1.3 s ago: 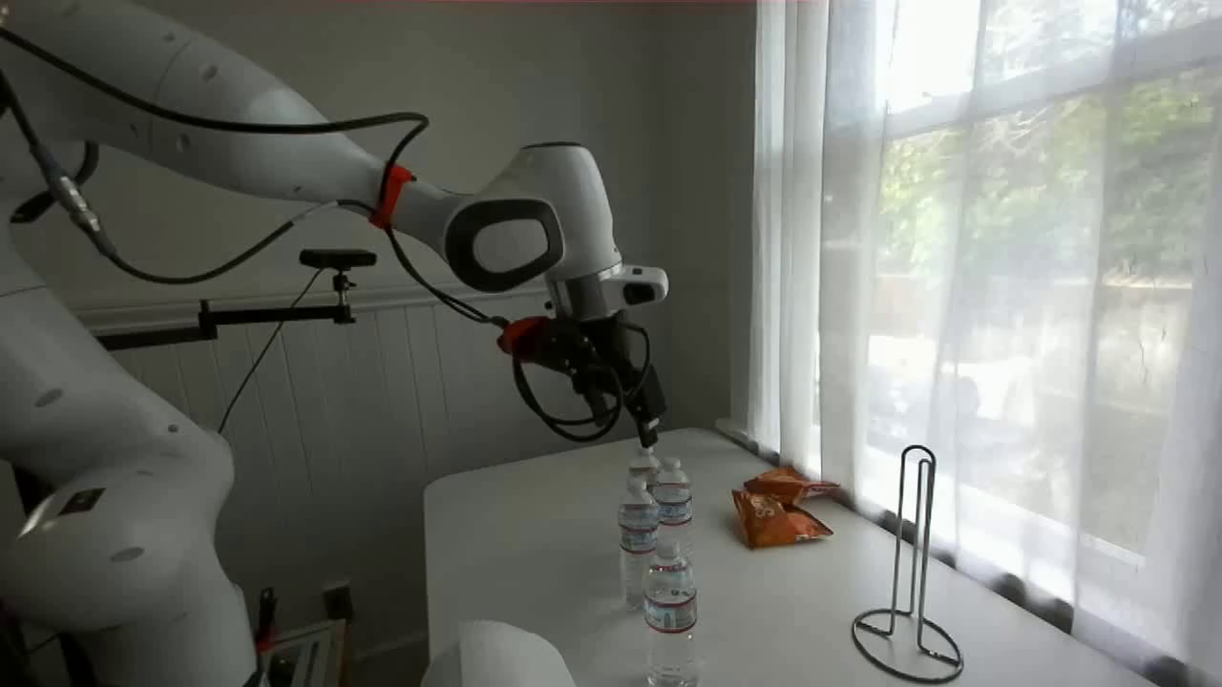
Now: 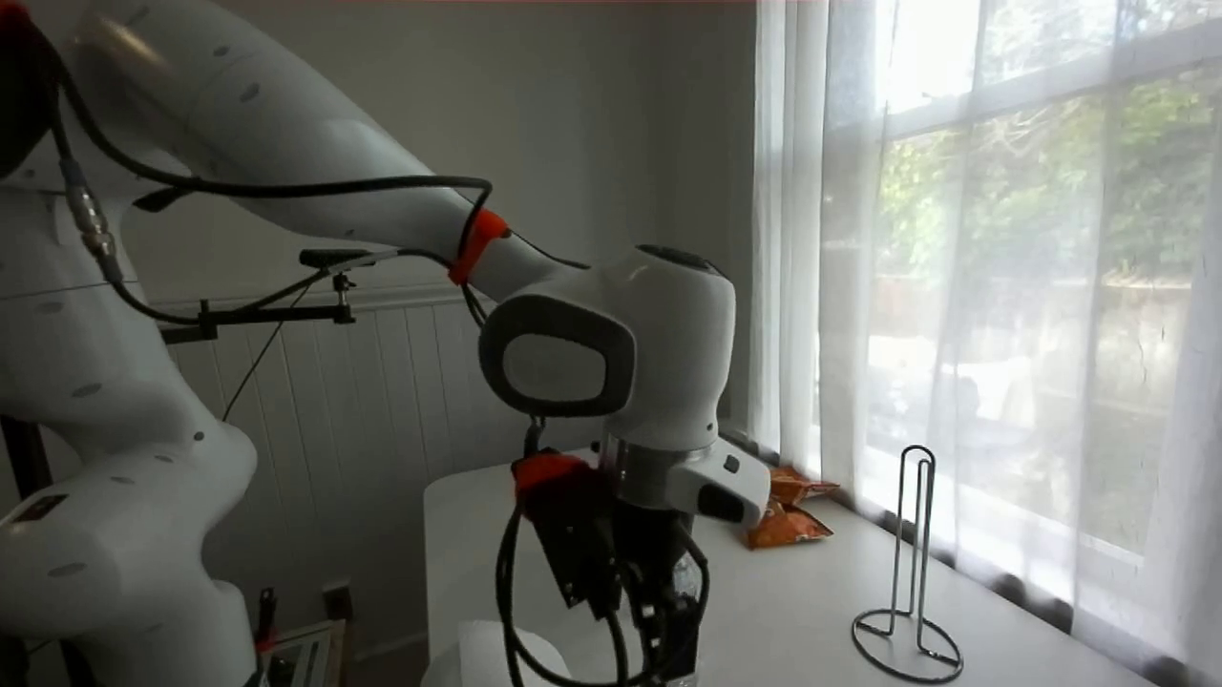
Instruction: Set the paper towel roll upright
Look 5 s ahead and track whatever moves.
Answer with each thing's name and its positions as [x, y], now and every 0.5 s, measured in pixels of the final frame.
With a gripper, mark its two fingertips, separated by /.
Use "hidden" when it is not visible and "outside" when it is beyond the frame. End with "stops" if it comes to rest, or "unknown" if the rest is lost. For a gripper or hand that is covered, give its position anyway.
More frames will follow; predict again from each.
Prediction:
white paper towel roll: [498, 662] [498, 662] [498, 662] [499, 662] [506, 661] [522, 661] [572, 664] [623, 668] [683, 656] [769, 645] [768, 639]
gripper: outside/[610, 612] outside outside outside outside outside outside outside outside/[701, 666] [772, 649]/[755, 637] [763, 646]/[734, 624]

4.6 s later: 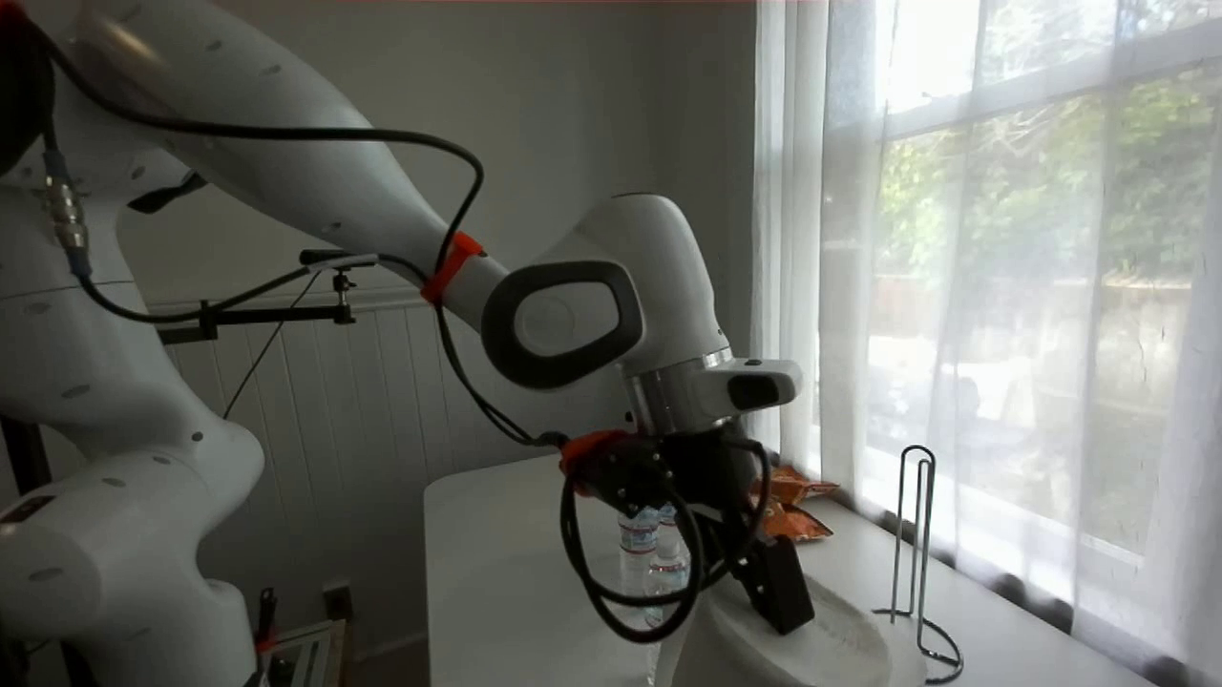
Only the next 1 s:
white paper towel roll: [787, 645] [763, 638] [735, 636]
gripper: [769, 650]/[753, 638] [762, 642]/[729, 617] [767, 605]/[716, 572]

